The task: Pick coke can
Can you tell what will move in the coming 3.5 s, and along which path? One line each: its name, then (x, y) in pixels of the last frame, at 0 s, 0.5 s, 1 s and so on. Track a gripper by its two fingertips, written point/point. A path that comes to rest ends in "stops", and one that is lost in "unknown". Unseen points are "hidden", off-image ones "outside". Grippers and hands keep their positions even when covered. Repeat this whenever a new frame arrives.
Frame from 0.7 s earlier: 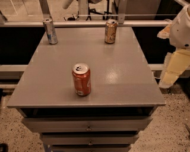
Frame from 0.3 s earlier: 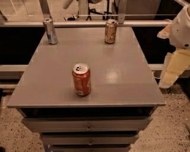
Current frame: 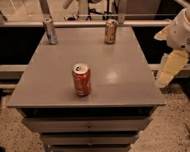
red coke can: (82, 80) (82, 80) (81, 80) (79, 81) (77, 83) (75, 85) (74, 85) (93, 65)
robot gripper: (158, 86)/(154, 37) (132, 89)/(132, 48) (109, 93)/(112, 55) (87, 96)/(93, 60) (66, 99)/(73, 66) (64, 95)/(71, 72) (64, 93)/(71, 74) (82, 72)/(89, 54)

